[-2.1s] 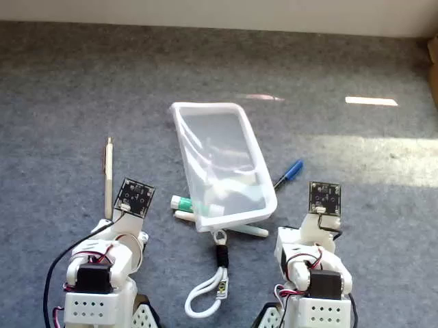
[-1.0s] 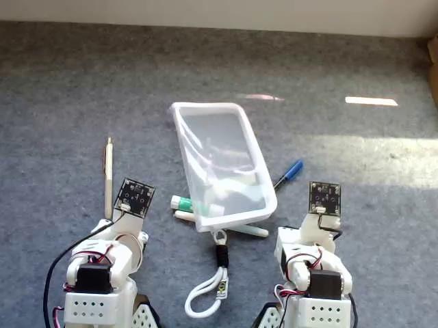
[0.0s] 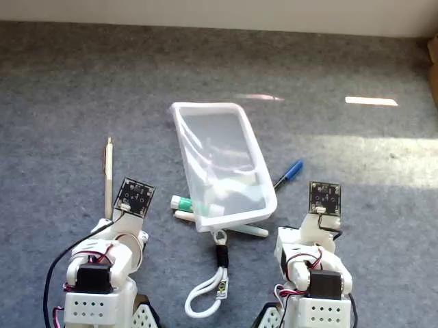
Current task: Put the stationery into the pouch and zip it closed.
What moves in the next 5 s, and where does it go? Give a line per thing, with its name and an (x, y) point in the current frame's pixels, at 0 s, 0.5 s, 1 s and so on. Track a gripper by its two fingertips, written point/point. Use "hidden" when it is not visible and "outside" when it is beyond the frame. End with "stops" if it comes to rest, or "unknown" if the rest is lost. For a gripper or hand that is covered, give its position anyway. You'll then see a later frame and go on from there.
translucent mesh zipper pouch: (222, 166) (222, 166) (222, 166) (222, 166) (222, 166) (222, 166) (222, 166) (221, 164) (220, 161) (220, 161) (221, 152)
left gripper: (122, 228)/(130, 230) (114, 222)/(123, 224) (106, 217)/(115, 219) (99, 216)/(109, 217) (98, 216)/(107, 217) (98, 216)/(107, 217) (98, 216)/(107, 217) (98, 216)/(107, 217) (96, 211)/(106, 212) (92, 200)/(104, 200) (125, 187)/(160, 190)
right gripper: (296, 229)/(304, 230) (297, 210)/(305, 211) (298, 191)/(305, 192) (240, 223)/(249, 217) (216, 250)/(234, 238) (214, 261)/(233, 248) (216, 260)/(230, 252) (216, 245)/(226, 240) (215, 230)/(224, 224) (217, 224)/(226, 219) (216, 201)/(225, 196)

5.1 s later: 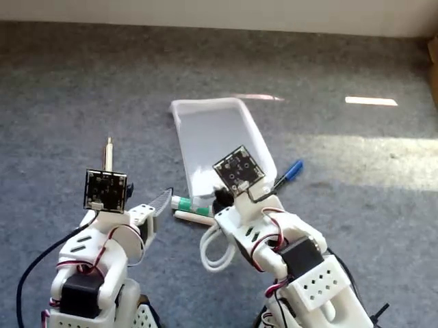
translucent mesh zipper pouch: (222, 150) (221, 145) (222, 145) (222, 145) (217, 143) (214, 145) (213, 151) (206, 149) (206, 147) (211, 148) (205, 151)
left gripper: (131, 184)/(172, 188) (152, 182)/(192, 192) (161, 189)/(194, 193) (171, 196)/(197, 193) (165, 182)/(185, 184) (164, 174)/(172, 179) (156, 178)/(162, 181) (150, 177)/(157, 180) (147, 176)/(165, 180) (146, 175)/(181, 182) (145, 171)/(164, 178)
right gripper: (216, 197)/(225, 191) (209, 184)/(219, 178) (207, 188)/(217, 182) (206, 191)/(216, 186) (202, 202)/(212, 196) (207, 205)/(217, 199) (227, 197)/(236, 191) (250, 188)/(260, 183) (255, 187)/(266, 182) (248, 191)/(259, 185) (242, 195)/(253, 189)

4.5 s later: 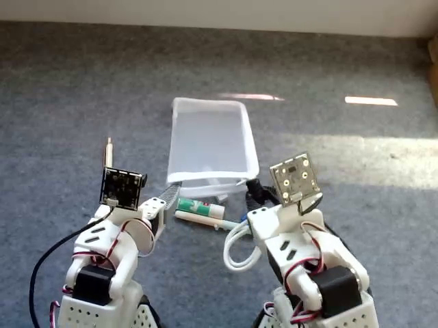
translucent mesh zipper pouch: (211, 148) (205, 151) (195, 154) (181, 158) (172, 158) (170, 154) (172, 148) (177, 144) stops
left gripper: (146, 175)/(181, 182) (145, 171)/(164, 178) (140, 169)/(148, 175) (126, 168)/(134, 174) (116, 164)/(124, 169) (113, 152)/(121, 156) (117, 147)/(124, 150) (124, 154)/(131, 158) (124, 154)/(131, 158) stops
right gripper: (248, 191)/(259, 185) (242, 195)/(253, 189) (246, 192)/(255, 188) (265, 179)/(271, 179) (276, 172)/(281, 174) (277, 172)/(282, 174) (276, 174)/(282, 176) (275, 180)/(284, 181) (277, 184)/(293, 186) (280, 178)/(298, 187) (280, 172)/(296, 185)

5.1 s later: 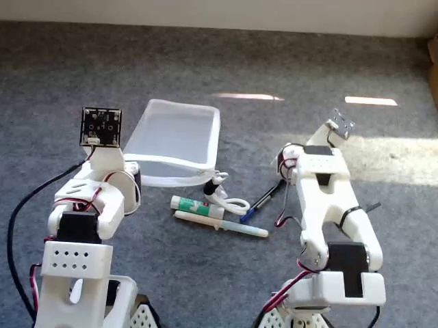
translucent mesh zipper pouch: (174, 144) (176, 146) (177, 146) (172, 144) (172, 146) (172, 146) (172, 146) (170, 147) (168, 149) (166, 147) (164, 145)
blue marker: (272, 193) (271, 193) (269, 192) (267, 191) (268, 191) (268, 191) (268, 191) (261, 171) (261, 157) (253, 143) (215, 134)
left gripper: (120, 154)/(127, 158) (124, 156)/(130, 160) (124, 155)/(131, 158) (117, 146)/(124, 149) (117, 148)/(125, 151) (117, 148)/(125, 151) (117, 148)/(125, 152) (111, 143)/(119, 147) (110, 137)/(118, 141) (108, 132)/(116, 136) (107, 131)/(114, 134)
right gripper: (280, 171)/(296, 184) (280, 172)/(294, 183) (281, 170)/(293, 181) (281, 165)/(293, 176) (279, 165)/(293, 177) (274, 171)/(291, 179) (278, 172)/(287, 178) (271, 144)/(281, 149) (270, 123)/(282, 127) (261, 109)/(278, 112) (217, 106)/(243, 105)

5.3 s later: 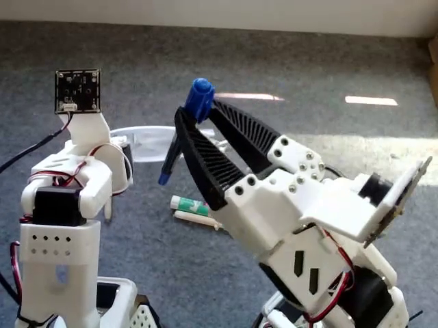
translucent mesh zipper pouch: (164, 145) (164, 146) (165, 146) (165, 146) (166, 146) (166, 145) (166, 145) (166, 145) (153, 141) (140, 138) (127, 135)
blue marker: (184, 130) (168, 121) (162, 126) (159, 135) (157, 142) (160, 142) (163, 145) (163, 145) (154, 141) (146, 138) (136, 135)
left gripper: (107, 131)/(114, 134) (107, 132)/(115, 136) (108, 132)/(116, 136) (109, 132)/(116, 136) (109, 132)/(117, 135) (109, 131)/(117, 135) (109, 131)/(117, 135) (109, 131)/(117, 135) (96, 134)/(104, 137) (82, 138)/(90, 140) (68, 139)/(76, 141)
right gripper: (181, 108)/(212, 102) (158, 105)/(186, 94) (151, 117)/(174, 105) (149, 133)/(165, 120) (147, 145)/(159, 132) (150, 143)/(163, 128) (152, 146)/(164, 131) (202, 128)/(216, 120) (207, 143)/(223, 134) (212, 158)/(230, 149) (214, 171)/(234, 162)

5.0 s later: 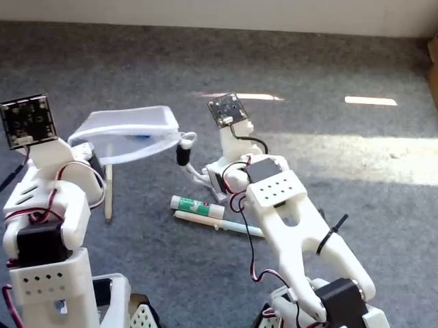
translucent mesh zipper pouch: (127, 135) (114, 134) (115, 135) (115, 137) (115, 137) (127, 137) (145, 138) (151, 139) (151, 139) (149, 135) (149, 135)
blue marker: (136, 135) (123, 133) (124, 134) (125, 136) (125, 136) (135, 135) (149, 134) (154, 134) stops
lavender rectangular eraser: (215, 184) (215, 184) (215, 184) (216, 183) (218, 180) (234, 161) (241, 149) hidden (212, 134) (167, 137) (159, 133)
left gripper: (68, 139)/(76, 141) (55, 140)/(64, 142) (56, 141)/(64, 143) (56, 142)/(64, 144) (56, 142)/(64, 144) (68, 141)/(76, 143) (85, 138)/(93, 140) (92, 135)/(100, 137) (95, 128)/(104, 131) (96, 122)/(104, 125) (96, 122)/(104, 125)
right gripper: (214, 171)/(234, 162) (208, 178)/(229, 169) (205, 182)/(224, 173) (206, 180)/(222, 172) (208, 175)/(221, 169) (224, 153)/(237, 149) (231, 139)/(245, 136) (231, 125)/(248, 121) (200, 126)/(220, 119) (155, 131)/(175, 120) (147, 125)/(167, 115)

